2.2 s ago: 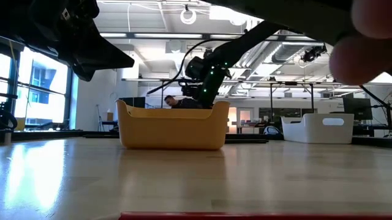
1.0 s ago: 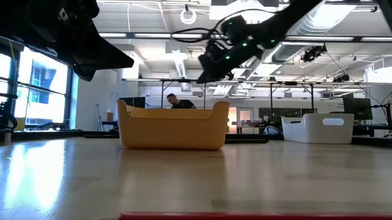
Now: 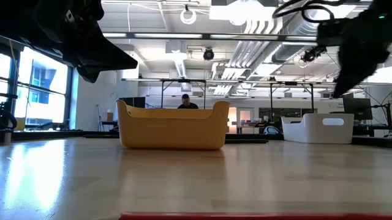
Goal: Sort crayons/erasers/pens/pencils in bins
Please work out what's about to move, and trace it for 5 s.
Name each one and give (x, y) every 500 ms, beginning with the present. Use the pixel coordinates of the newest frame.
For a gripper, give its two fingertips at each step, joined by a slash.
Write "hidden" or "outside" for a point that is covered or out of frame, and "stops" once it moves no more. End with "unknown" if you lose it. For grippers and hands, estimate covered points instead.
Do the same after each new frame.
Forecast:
black pencil: hidden hidden hidden (390, 153) (368, 152) (346, 151) (285, 123) (223, 95) (184, 95) (180, 121) (180, 124)
robot's right gripper: (333, 97)/(333, 97) outside outside outside outside (368, 154)/(367, 154) (341, 122)/(340, 122) (220, 55)/(220, 55) (183, 95)/(183, 95) (181, 120)/(181, 120) (179, 125)/(181, 125)

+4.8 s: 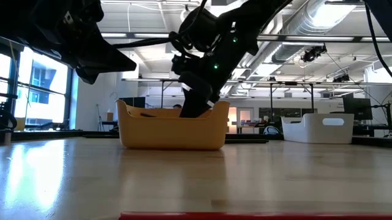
black pen: (244, 141) (244, 141) (244, 141) (244, 141) (244, 141) (244, 141) (247, 141) (261, 126) (284, 106) (304, 115) (308, 124)
robot's left gripper: (140, 71)/(140, 71) (140, 70)/(140, 70) (139, 72)/(139, 72) (140, 70)/(140, 70) (140, 70)/(140, 70) (140, 71)/(140, 71) (139, 73)/(139, 73) (139, 73)/(139, 73) (139, 73)/(139, 73) (138, 78)/(138, 78) (138, 79)/(138, 79)
robot's right gripper: (181, 125)/(181, 125) (181, 123)/(183, 122) (204, 47)/(204, 47) (243, 56)/(243, 56) (258, 112)/(258, 112) (257, 138)/(255, 137) (257, 144)/(256, 144) (268, 131)/(267, 131) (297, 103)/(297, 103) (306, 119)/(306, 119) (308, 127)/(309, 127)

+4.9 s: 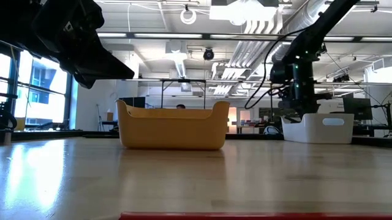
robot's left gripper: (138, 79)/(138, 79) (138, 79)/(138, 79) (138, 79)/(138, 79) (135, 80)/(135, 80) (98, 75)/(98, 75) outside outside outside outside outside outside
robot's right gripper: (308, 127)/(309, 127) (310, 128)/(311, 127) (309, 124)/(313, 123) (278, 89)/(278, 89) (276, 41)/(276, 41) (277, 34)/(277, 34) stops

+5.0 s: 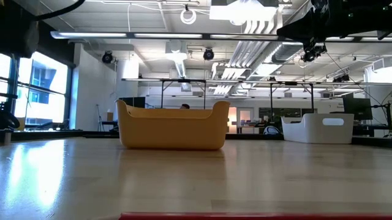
gray crayon: hidden (19, 98) (67, 101) (130, 157) (130, 157) (131, 157) (138, 156) (146, 151) (162, 147) (178, 145) (187, 144)
robot's left gripper: outside (52, 79)/(52, 79) (87, 77)/(87, 77) (115, 103)/(115, 103) (125, 133)/(123, 131) (113, 168)/(110, 172) (112, 173)/(112, 173) (125, 162)/(125, 162) (143, 160)/(143, 160) (158, 162)/(158, 162) (165, 161)/(165, 161)
robot's right gripper: (276, 33)/(276, 33) (277, 33)/(277, 33) (277, 33)/(277, 33) (277, 34)/(277, 34) (277, 34)/(277, 34) (275, 35)/(275, 35) (275, 42)/(275, 42) (283, 61)/(271, 72) (272, 89)/(256, 101) (251, 112)/(236, 121) (219, 136)/(206, 139)

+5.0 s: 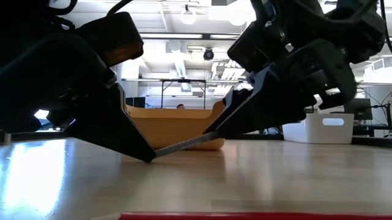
gray crayon: (187, 144) (189, 144) (191, 145) (201, 118) (216, 72) (225, 45) hidden hidden hidden hidden hidden
robot's left gripper: (165, 161)/(165, 161) (170, 165)/(170, 165) (169, 165)/(169, 166) (164, 145)/(164, 147) (154, 57)/(154, 54) (154, 74)/(154, 74) (161, 74)/(161, 73) stops
robot's right gripper: (219, 136)/(206, 139) (216, 139)/(208, 140) (216, 144)/(213, 144) (215, 144)/(214, 144) (233, 87)/(232, 88) (228, 52)/(228, 52) (201, 94)/(201, 94) (188, 118)/(189, 118) (191, 122)/(193, 123) (194, 87)/(194, 87) (230, 65)/(230, 65)

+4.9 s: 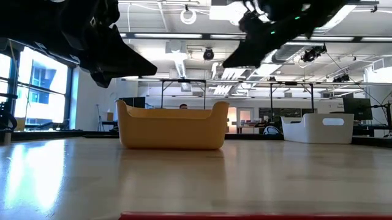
red pencil: (254, 216) (254, 216) (254, 216) (254, 216) (254, 208) (252, 166) (246, 123) (229, 92) hidden hidden hidden
robot's left gripper: (160, 75)/(160, 75) (161, 75)/(161, 75) (159, 74)/(159, 74) (158, 75)/(158, 75) (155, 77)/(155, 77) (151, 63)/(151, 63) (145, 46)/(142, 42) (133, 44)/(127, 37) (139, 73)/(137, 72) (142, 65)/(142, 65) (154, 61)/(154, 61)
robot's right gripper: (221, 67)/(221, 67) (267, 62)/(267, 62) outside/(391, 81) outside outside outside (338, 132)/(338, 132) (272, 93)/(272, 93) (219, 95)/(219, 95) (212, 101)/(212, 101) (209, 109)/(209, 109)

